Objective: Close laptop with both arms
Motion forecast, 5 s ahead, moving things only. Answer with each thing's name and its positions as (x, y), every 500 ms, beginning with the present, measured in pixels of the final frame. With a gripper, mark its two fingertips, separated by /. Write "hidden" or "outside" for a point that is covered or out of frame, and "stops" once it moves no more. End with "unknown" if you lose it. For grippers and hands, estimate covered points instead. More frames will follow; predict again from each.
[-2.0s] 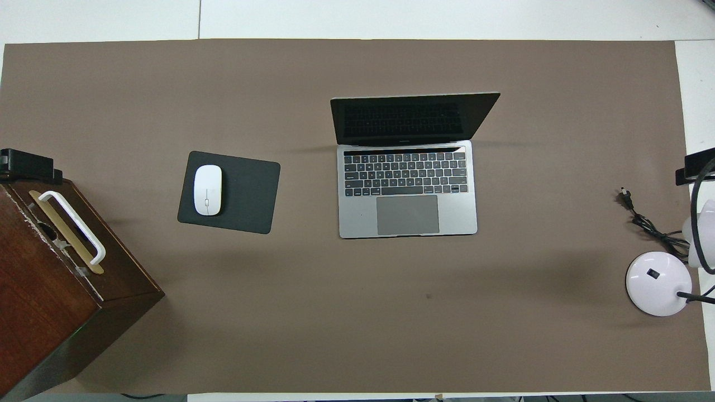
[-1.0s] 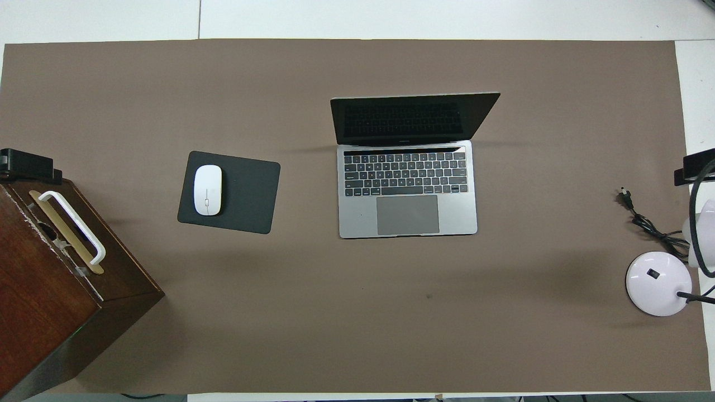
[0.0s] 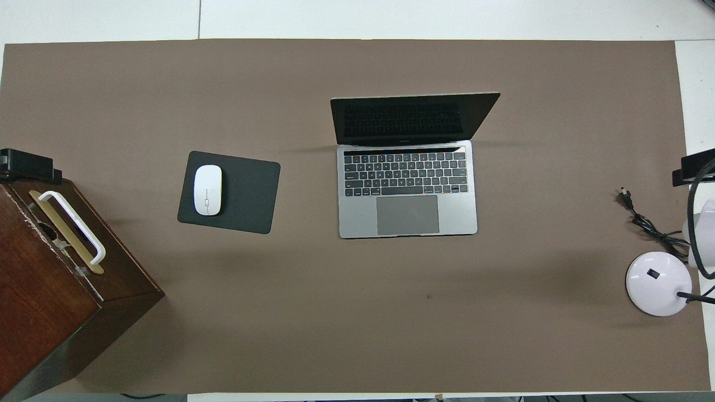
robot's left gripper: (53, 177)/outside (53, 177)/outside (52, 177)/outside (35, 179)/(25, 181) (33, 178)/(32, 178) (62, 174)/(61, 174) (117, 181)/(117, 181) (164, 189)/(164, 189) (215, 194)/(215, 194) (264, 202)/(264, 202) (299, 203)/(299, 203)
robot's right gripper: outside/(678, 179) outside/(683, 178) outside/(686, 173) outside/(697, 174) outside outside outside (682, 71)/(682, 71) (652, 55)/(651, 55) (652, 52)/(652, 52) (653, 38)/(652, 38)

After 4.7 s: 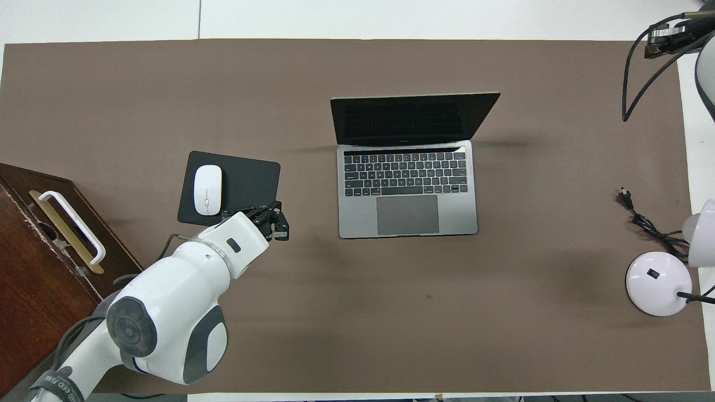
silver laptop: (410, 165) (410, 165) (410, 165) (410, 165) (410, 165) (410, 165) (410, 165) (410, 167) (410, 176) (409, 186) (410, 189)
robot's left gripper: (279, 203)/(278, 203) (307, 204)/(307, 204) (328, 210)/(327, 210) (343, 215)/(343, 215) (346, 219)/(346, 219) stops
robot's right gripper: (650, 51)/(650, 51) (655, 23)/(655, 23) (596, 9)/(596, 9) (513, 26)/(512, 26) (488, 33)/(487, 33) (456, 47)/(455, 47) (436, 66)/(436, 66) (431, 93)/(430, 93) (438, 117)/(437, 117) (442, 135)/(441, 135) (431, 154)/(431, 154)

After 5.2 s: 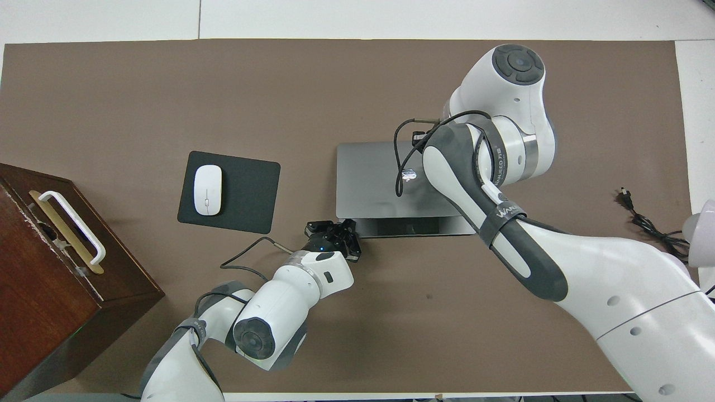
robot's left gripper: (350, 220)/(349, 220) (350, 220)/(349, 220) (350, 220)/(349, 220) (350, 220)/(349, 220) (350, 220)/(349, 219) (349, 219)/(349, 219) (338, 221)/(338, 221) (324, 236)/(324, 236) (296, 251)/(296, 251) (245, 238)/(245, 238) (181, 223)/(177, 222)
robot's right gripper: (430, 157)/(430, 157) (429, 159)/(429, 159) (429, 160)/(428, 160) (435, 151)/(434, 151) (499, 115)/(499, 115) (593, 107)/(581, 107) (680, 114)/(622, 119) (703, 152)/(639, 155) (644, 171)/(582, 173) (649, 193)/(589, 193) (650, 209)/(590, 208)

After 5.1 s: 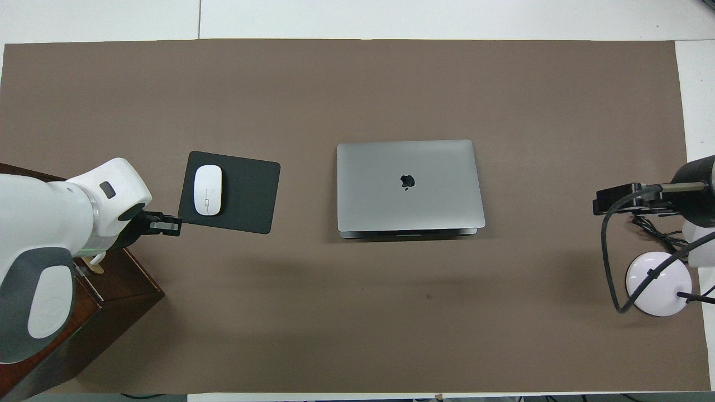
robot's left gripper: (176, 220)/(165, 219) (134, 208)/(82, 208) (89, 186)/(32, 190) (69, 169)/(10, 174) (85, 182)/(29, 187) (80, 176)/(22, 180) (78, 174)/(21, 178) (78, 174)/(20, 178) (76, 173)/(18, 177) stops
robot's right gripper: (658, 209)/(597, 207) (682, 207)/(619, 205) (686, 207)/(622, 205) (691, 206)/(626, 203) (705, 204)/(637, 202) (713, 205)/(644, 202) outside/(652, 201) outside/(651, 198) outside/(658, 198) outside/(660, 197) outside/(660, 192)

